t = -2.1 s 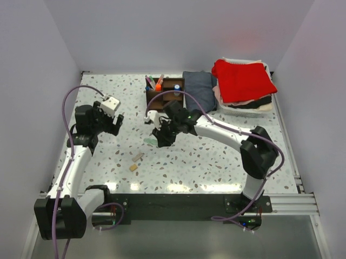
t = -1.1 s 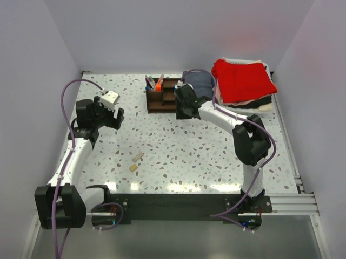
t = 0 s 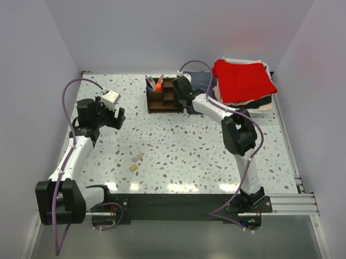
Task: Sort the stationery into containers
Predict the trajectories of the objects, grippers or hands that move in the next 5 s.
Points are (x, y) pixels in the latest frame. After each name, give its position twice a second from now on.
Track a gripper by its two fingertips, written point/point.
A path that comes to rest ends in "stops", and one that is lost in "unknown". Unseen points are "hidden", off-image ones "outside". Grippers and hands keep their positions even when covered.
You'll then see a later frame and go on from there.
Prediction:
long beige eraser: (138, 157) (138, 157) (138, 157) (138, 157) (138, 157) (138, 157) (138, 157) (139, 158) (158, 140) (170, 125) hidden
robot's left gripper: (111, 110)/(125, 117) (111, 109)/(125, 117) (109, 107)/(124, 115) (102, 114)/(119, 121) (99, 118)/(116, 124) (99, 119)/(116, 124) (99, 119)/(116, 125) (100, 119)/(116, 124) (99, 111)/(115, 116) stops
robot's right gripper: (177, 104)/(180, 104) (174, 105)/(181, 105) (177, 115)/(185, 114) (151, 155)/(151, 147) (146, 153)/(143, 142) (143, 160)/(138, 151) (142, 159)/(138, 152) (141, 157)/(141, 156) (163, 141)/(163, 141) (178, 122)/(179, 121) (174, 111)/(175, 111)

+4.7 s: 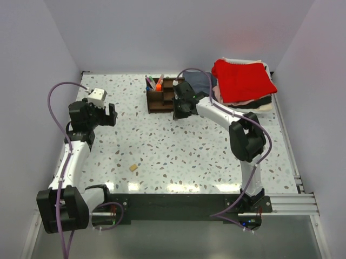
long beige eraser: (175, 117) hidden hidden hidden hidden hidden hidden hidden (173, 104) stops
robot's left gripper: (100, 109)/(116, 113) (101, 110)/(117, 114) (102, 109)/(117, 113) (103, 109)/(118, 113) (103, 109)/(119, 113) (104, 108)/(119, 113) (104, 108)/(119, 112) (101, 106)/(117, 110) (86, 108)/(106, 111) (84, 112)/(104, 114) (84, 115)/(104, 117)
robot's right gripper: (175, 118)/(176, 118) (173, 108)/(174, 108) (173, 106)/(174, 106) (174, 106)/(175, 106) (172, 104)/(173, 104) (171, 104)/(174, 104) (170, 105)/(175, 105) (169, 115)/(178, 113) (145, 160)/(142, 146) (141, 166)/(134, 156) (139, 168)/(133, 160)

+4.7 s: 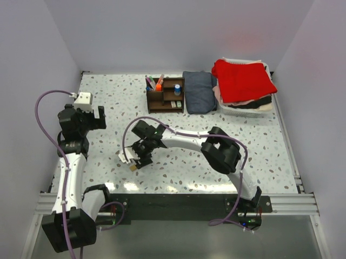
small yellow eraser: (133, 168) (133, 168) (133, 168) (133, 168) (136, 151) (151, 120) hidden hidden hidden hidden hidden
robot's left gripper: (83, 114)/(104, 115) (85, 117)/(105, 118) (86, 119)/(106, 120) (87, 120)/(107, 121) (88, 111)/(107, 113) (88, 98)/(107, 99) (89, 97)/(108, 98) stops
robot's right gripper: (139, 167)/(132, 158) (137, 168)/(131, 159) (137, 170)/(133, 163) (136, 169)/(134, 166) (139, 154)/(138, 151) (156, 116)/(158, 115) (168, 111)/(171, 110) (168, 107)/(171, 106) (169, 105)/(172, 104) (167, 104)/(172, 103) (171, 107)/(177, 106)

